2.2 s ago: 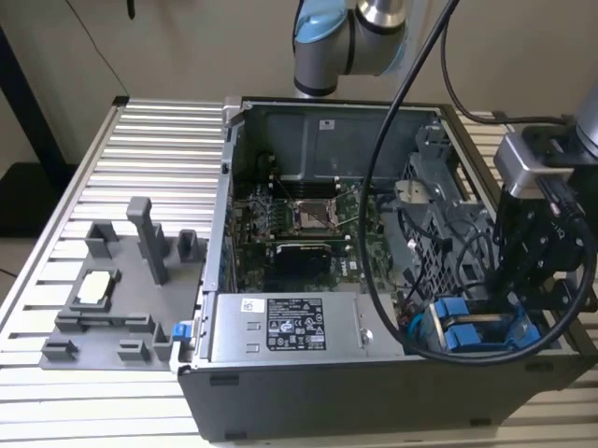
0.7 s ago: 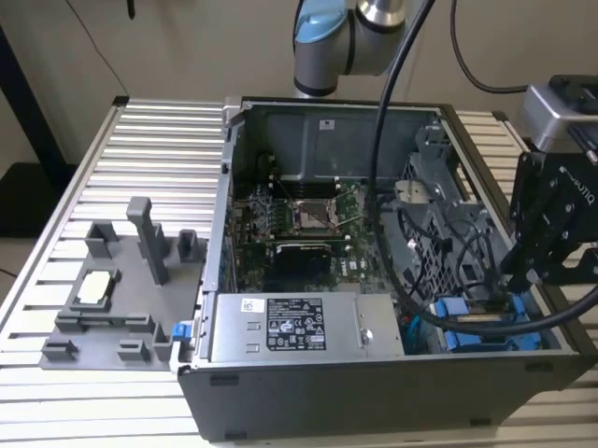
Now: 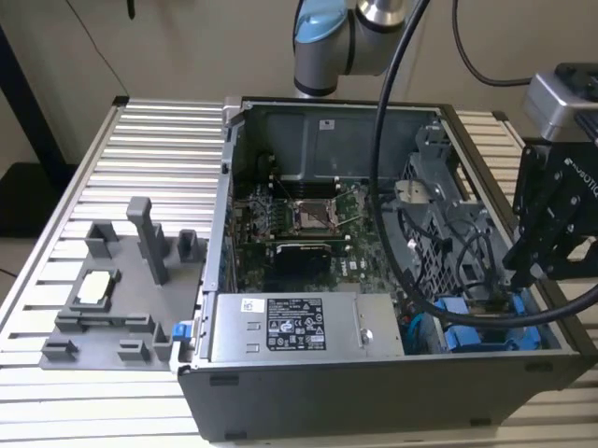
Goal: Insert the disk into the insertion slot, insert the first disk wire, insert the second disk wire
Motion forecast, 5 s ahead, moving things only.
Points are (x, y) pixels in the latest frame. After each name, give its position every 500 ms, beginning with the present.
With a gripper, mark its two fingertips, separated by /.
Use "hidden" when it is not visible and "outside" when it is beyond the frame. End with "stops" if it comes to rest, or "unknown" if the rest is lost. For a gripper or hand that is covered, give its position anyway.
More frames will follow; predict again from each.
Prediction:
gripper: (504, 267)/(510, 279) (502, 262)/(507, 273) (497, 252)/(502, 263) (493, 246)/(498, 256) (484, 245)/(489, 256) (470, 245)/(475, 255) (455, 242)/(459, 253) (443, 234)/(447, 244) (444, 238)/(448, 248) (438, 238)/(443, 248) (436, 240)/(441, 249)

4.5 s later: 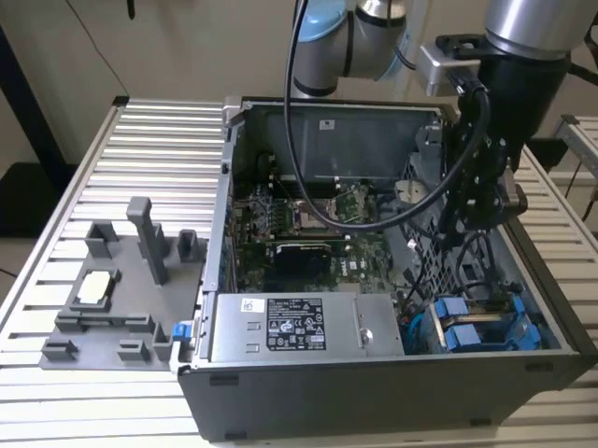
gripper: (438, 238)/(443, 248) (436, 240)/(441, 249) (437, 241)/(442, 250) (432, 241)/(438, 250) (430, 241)/(436, 250) (428, 242)/(433, 251) stops

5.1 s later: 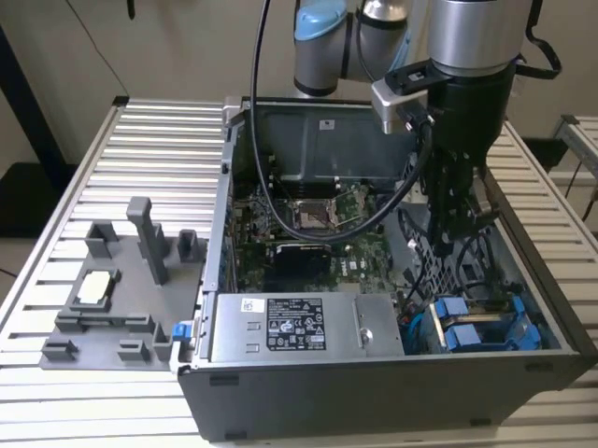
black disk cable with connector: (420, 231) (422, 229) (422, 229) (422, 229) (422, 229) (425, 231) (429, 234) (433, 238) (437, 241) (442, 245) (447, 248)
gripper: (428, 247)/(433, 255) (429, 249)/(431, 253) (429, 249)/(431, 253) (430, 249)/(431, 253) (430, 250)/(432, 253) (432, 253)/(434, 256) (436, 257)/(438, 261) (441, 262)/(443, 265) (446, 267)/(448, 271) (451, 272)/(453, 276) (457, 277)/(459, 281)

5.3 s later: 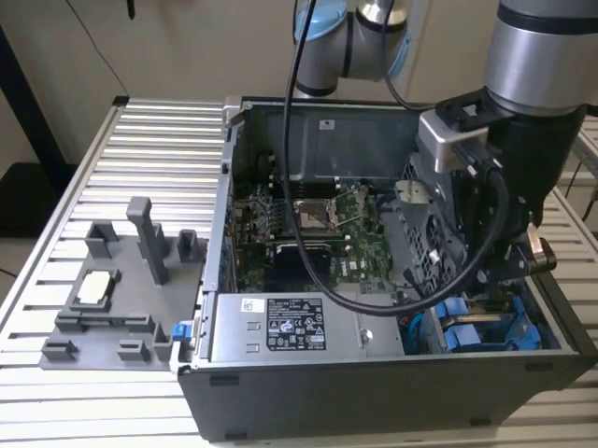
gripper: (460, 280)/(463, 284) (466, 286)/(469, 289) (469, 289)/(472, 293) (465, 281)/(467, 285) (462, 273)/(464, 277) (461, 274)/(463, 278) (461, 275)/(463, 279) (462, 280)/(464, 284) (462, 284)/(464, 289) stops

